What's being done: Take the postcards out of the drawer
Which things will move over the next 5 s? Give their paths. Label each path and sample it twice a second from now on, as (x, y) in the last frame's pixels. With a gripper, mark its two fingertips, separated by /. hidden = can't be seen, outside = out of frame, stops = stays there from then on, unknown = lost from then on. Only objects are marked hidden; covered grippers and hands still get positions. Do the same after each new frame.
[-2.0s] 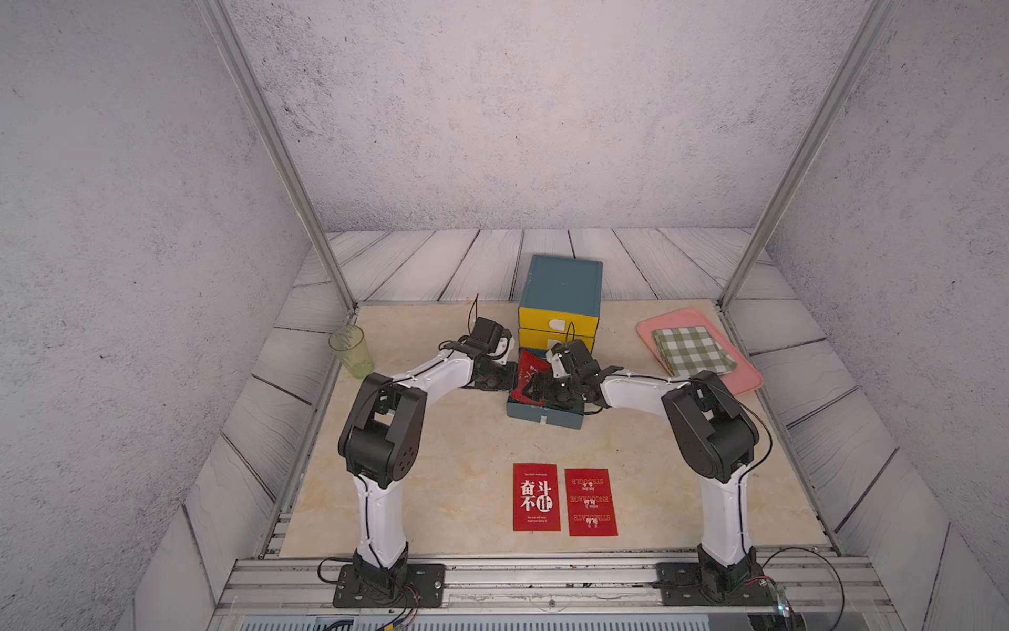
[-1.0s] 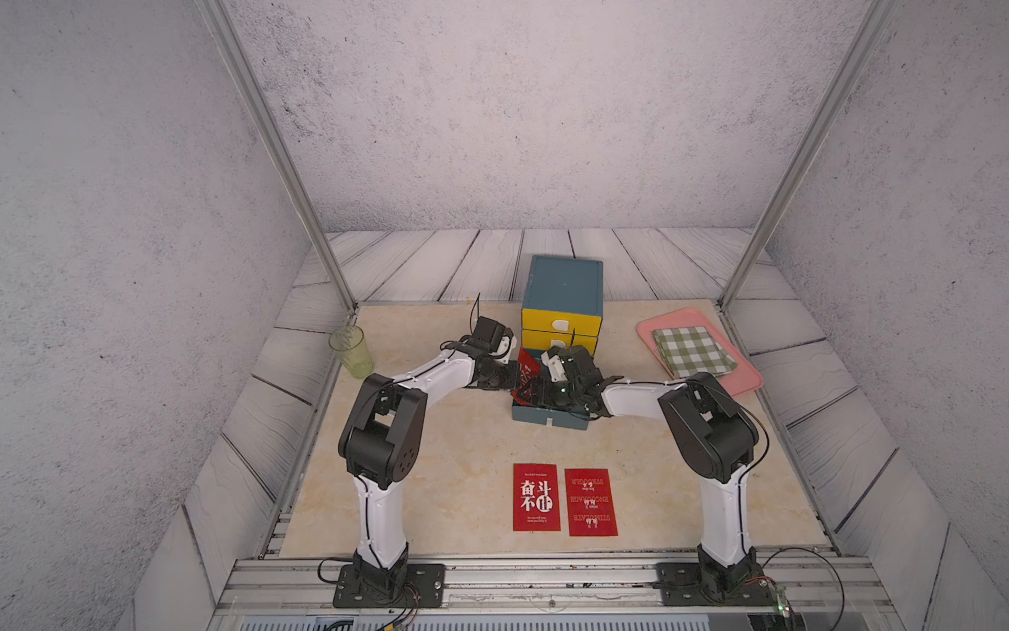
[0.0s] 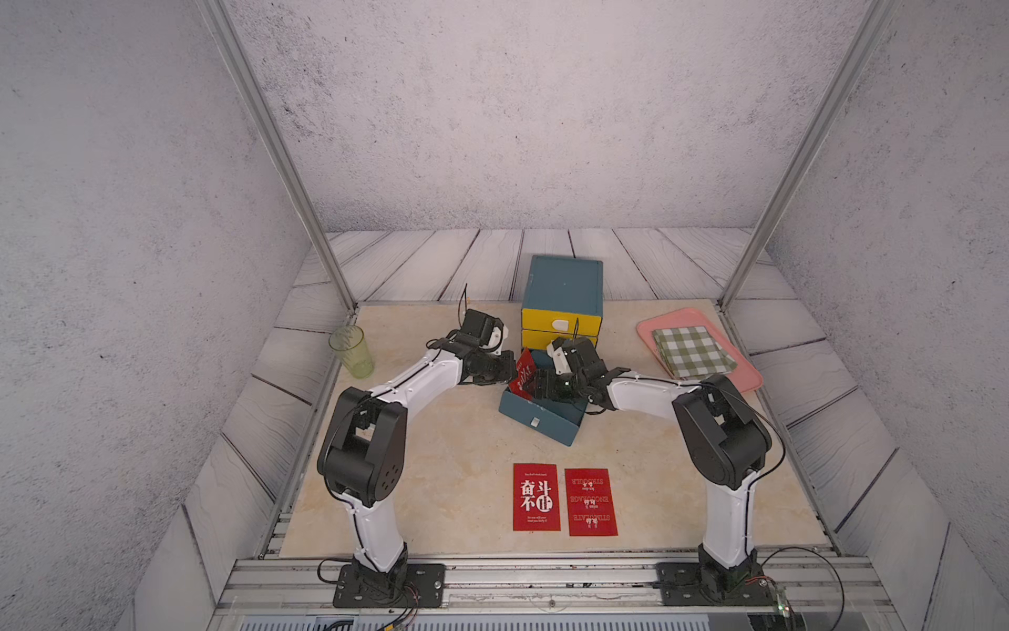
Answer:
red postcard: (523, 375) (527, 382) (520, 375) (522, 379) (527, 380) (527, 381) (529, 386) (536, 392) stops
robot's right gripper: (523, 388)/(545, 392) (530, 395)/(553, 398) (543, 374)/(569, 378) (559, 394)/(587, 397) (573, 398)/(602, 401) (567, 401)/(590, 402) (571, 403)/(584, 404) (566, 399)/(589, 399) (545, 381)/(568, 382) (544, 391)/(567, 392) (544, 391)/(568, 392)

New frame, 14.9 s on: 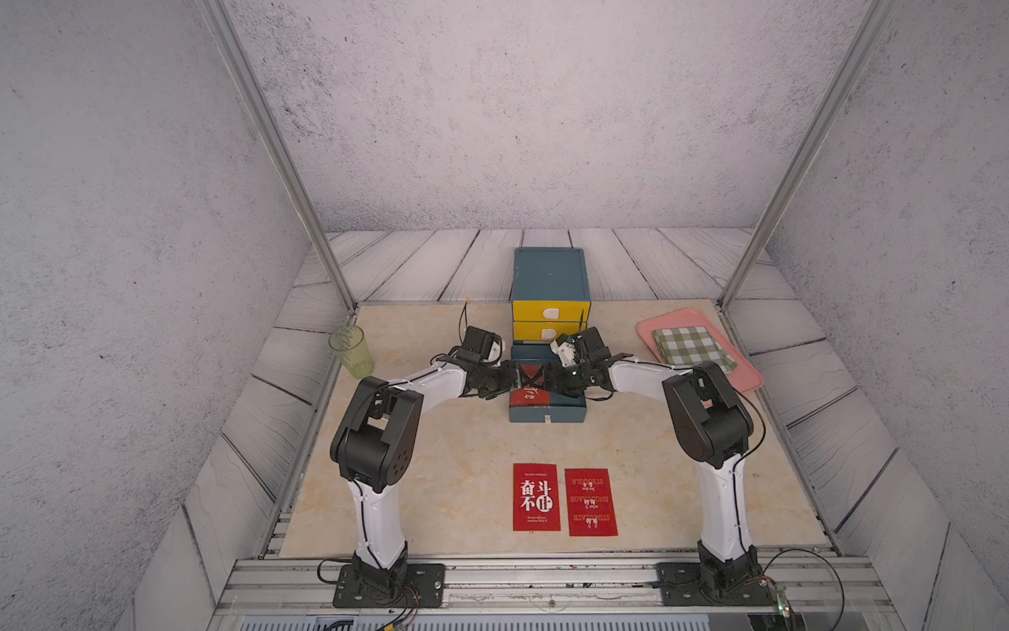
robot's right gripper: (529, 385)/(547, 390) (529, 388)/(551, 391) (533, 392)/(555, 396) (529, 390)/(551, 395) (526, 385)/(546, 391) (523, 381)/(541, 388) (523, 381)/(541, 387) (532, 379)/(554, 382) (563, 380)/(588, 379) (580, 392)/(591, 391) (584, 392)/(588, 392)

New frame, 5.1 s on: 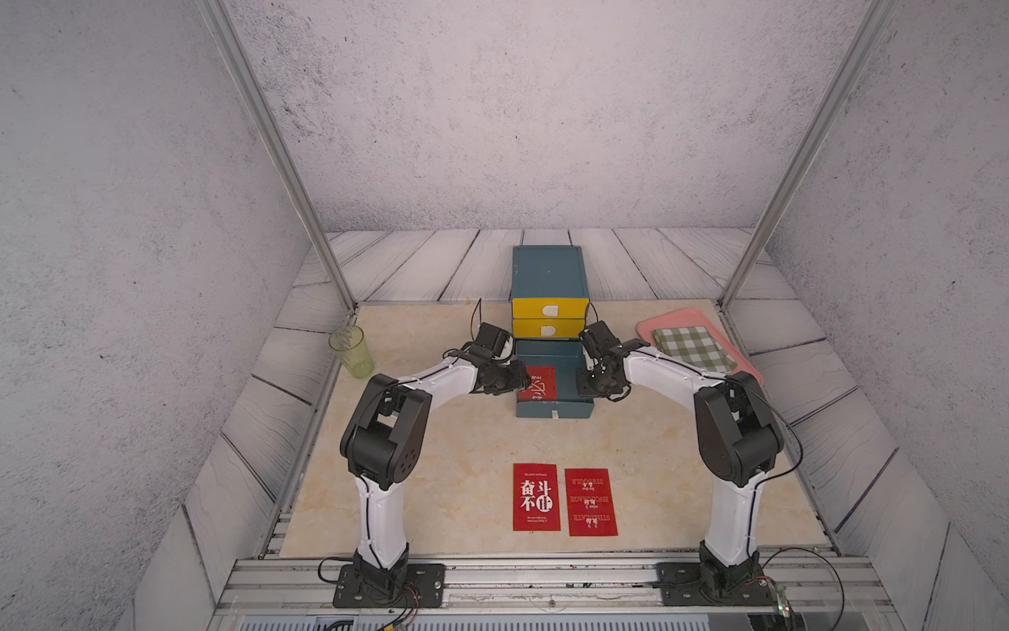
robot's right gripper: (585, 392)/(588, 392) (585, 386)/(588, 386) (585, 381)/(587, 381) (583, 380)/(585, 380) (577, 374)/(587, 374) (568, 370)/(593, 370) (552, 352)/(577, 352) (544, 370)/(569, 369) (542, 378)/(567, 377) (538, 379)/(562, 379) (535, 380)/(558, 383)

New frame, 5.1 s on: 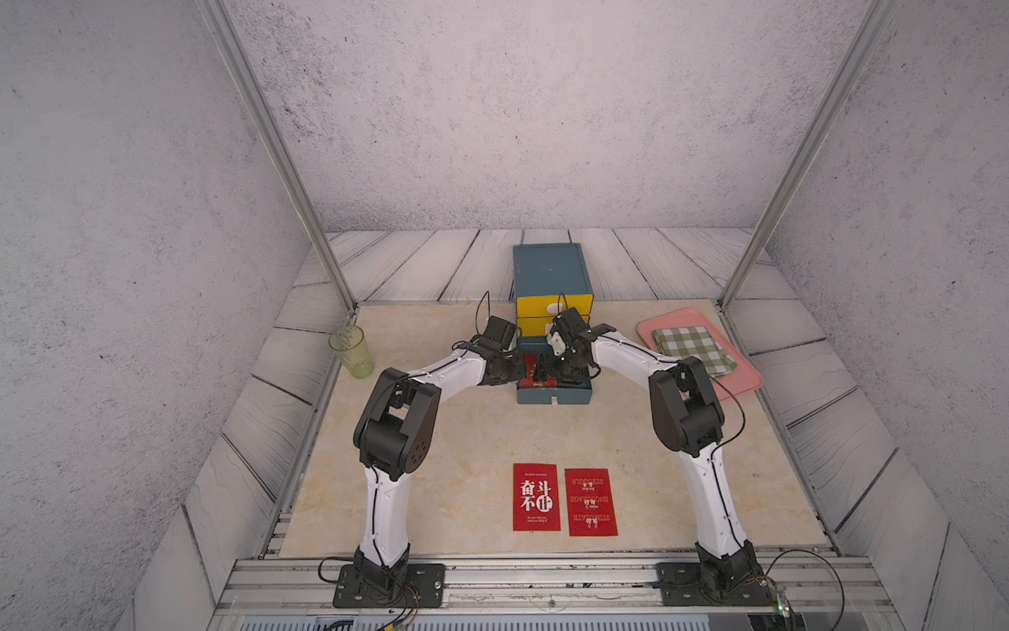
red postcard: (538, 371) (536, 371) (527, 366) (523, 364) (521, 365) (518, 368) (516, 374) (519, 377) (521, 377) (522, 375) (517, 365)
robot's right gripper: (533, 380)/(556, 383) (529, 378)/(551, 383) (523, 371)/(541, 379) (518, 371)/(535, 379) (517, 371)/(533, 379) (516, 371)/(532, 380) (517, 369)/(536, 378) (528, 375)/(549, 383) (523, 376)/(544, 383) (517, 375)/(536, 382) (517, 374)/(535, 382)

